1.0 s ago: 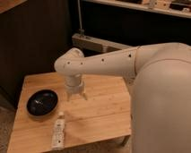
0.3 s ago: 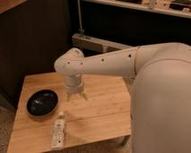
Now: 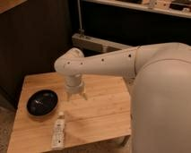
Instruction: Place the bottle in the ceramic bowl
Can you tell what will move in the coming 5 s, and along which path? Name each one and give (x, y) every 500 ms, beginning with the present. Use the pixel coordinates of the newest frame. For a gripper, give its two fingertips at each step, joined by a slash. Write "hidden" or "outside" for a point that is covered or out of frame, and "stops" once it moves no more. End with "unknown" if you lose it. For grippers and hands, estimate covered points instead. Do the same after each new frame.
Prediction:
robot's right gripper: (68, 99)/(86, 97) (68, 99)/(86, 97) (68, 99)/(86, 97) (68, 99)/(86, 97) (71, 101)/(89, 103) (67, 107)/(85, 108) (61, 121)/(79, 120) (59, 127)/(77, 124) (56, 129)/(74, 126) (53, 130)/(71, 127) (50, 131)/(68, 127)

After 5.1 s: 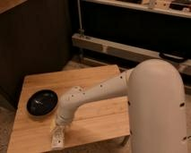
white-labelled plastic bottle: (59, 132) (59, 132) (58, 132) (56, 133) (56, 130) (61, 118) (62, 112) (56, 107) (49, 100) (48, 99) (49, 99)
robot's right gripper: (49, 131)/(67, 127) (48, 133)/(66, 129) (50, 134)/(64, 130) (54, 133)/(56, 133) (56, 129)/(57, 128) (61, 115)/(63, 114) (64, 110)/(65, 110) (54, 106)/(55, 106) (49, 98)/(50, 97) (44, 100)/(52, 98) (38, 98)/(57, 94)

